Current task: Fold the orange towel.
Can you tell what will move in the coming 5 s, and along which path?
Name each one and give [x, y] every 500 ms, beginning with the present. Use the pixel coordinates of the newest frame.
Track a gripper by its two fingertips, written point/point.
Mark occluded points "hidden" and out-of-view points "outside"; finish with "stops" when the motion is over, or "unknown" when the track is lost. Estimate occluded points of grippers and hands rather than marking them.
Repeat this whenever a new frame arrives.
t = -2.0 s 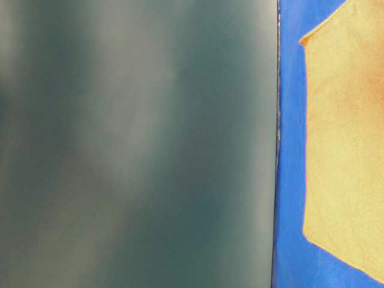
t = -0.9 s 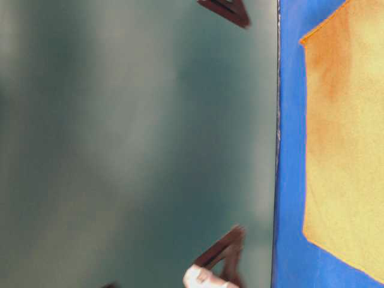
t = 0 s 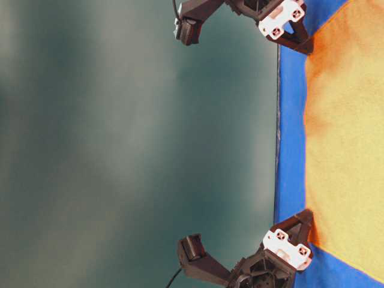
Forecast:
orange towel: [349, 137] [348, 137] [344, 137] [339, 138] [342, 137] [356, 135] [370, 133] stops
left gripper: [308, 210]/[311, 214] [303, 214]/[306, 217] [295, 222]/[298, 224] [286, 231]/[289, 233] [290, 239]/[298, 245] [316, 246]/[337, 260] [340, 253]/[373, 275] [276, 248]/[298, 257] [339, 241]/[348, 245] [358, 239]/[362, 244] [356, 243]/[360, 247]
right gripper: [309, 54]/[312, 51] [306, 50]/[309, 47] [295, 40]/[298, 36] [282, 28]/[286, 24] [275, 20]/[278, 16] outside outside [287, 8]/[294, 4] [337, 12]/[341, 8] [355, 14]/[359, 10] [357, 13]/[361, 10]

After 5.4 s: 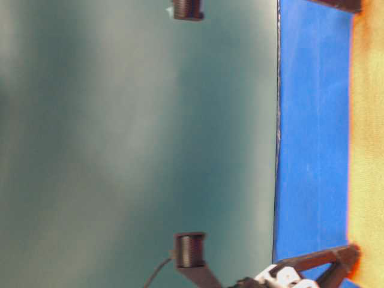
orange towel: [371, 136] [343, 136] [316, 136] [303, 124] [295, 110] [298, 103] [317, 108] [335, 113] [339, 115] [341, 121] [348, 136]
left gripper: [354, 246]/[358, 251] [301, 243]/[305, 248] [247, 241]/[252, 246] [229, 187]/[234, 192] [220, 119]/[225, 124] [235, 84]/[241, 89] [287, 100]/[294, 105] [339, 116]/[346, 122] [356, 118]/[367, 124] [318, 132]/[330, 139] [190, 177]/[198, 182]
right gripper: [357, 13]/[361, 9] [305, 11]/[309, 7] [254, 9]/[258, 5] [231, 33]/[235, 30] [217, 65]/[220, 62] [213, 93]/[215, 90] [223, 116]/[226, 112] [234, 138]/[238, 135] [242, 142]/[246, 139] [240, 134]/[244, 130] [221, 109]/[226, 106]

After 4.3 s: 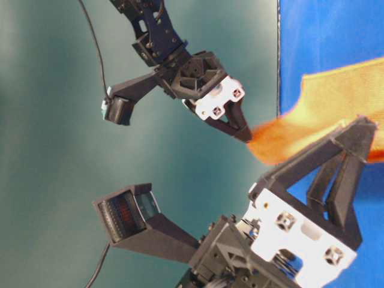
orange towel: [339, 116] [346, 131] [348, 136] [348, 136] [348, 136] [348, 136] [348, 136] [348, 137] [340, 138] [329, 140] [328, 138]
left gripper: [362, 118]/[374, 124] [233, 162]/[242, 167] [186, 210]/[194, 214] [182, 260]/[189, 264] [184, 241]/[191, 244] [255, 181]/[261, 185] [298, 165]/[302, 168] [305, 169]/[309, 172] [286, 169]/[289, 172] [261, 169]/[265, 172] [272, 179]/[277, 182]
right gripper: [247, 142]/[251, 139] [227, 117]/[232, 114] [213, 78]/[219, 75] [200, 32]/[208, 27] [198, 40]/[206, 36] [266, 83]/[272, 80] [304, 100]/[307, 97] [309, 100]/[312, 97] [292, 101]/[296, 98] [271, 102]/[275, 99] [277, 92]/[281, 88]

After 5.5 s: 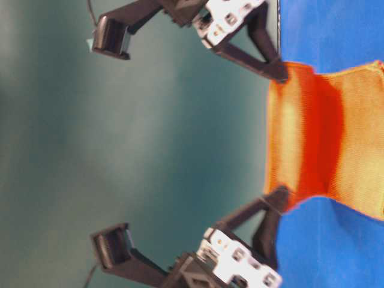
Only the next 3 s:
orange towel: [327, 137] [353, 138] stops
left gripper: [283, 187]/[287, 191] [360, 195]/[366, 199] [336, 197]/[363, 197] outside outside outside outside
right gripper: [283, 82]/[287, 78] [348, 82]/[353, 77] [338, 82]/[356, 80] outside outside outside outside

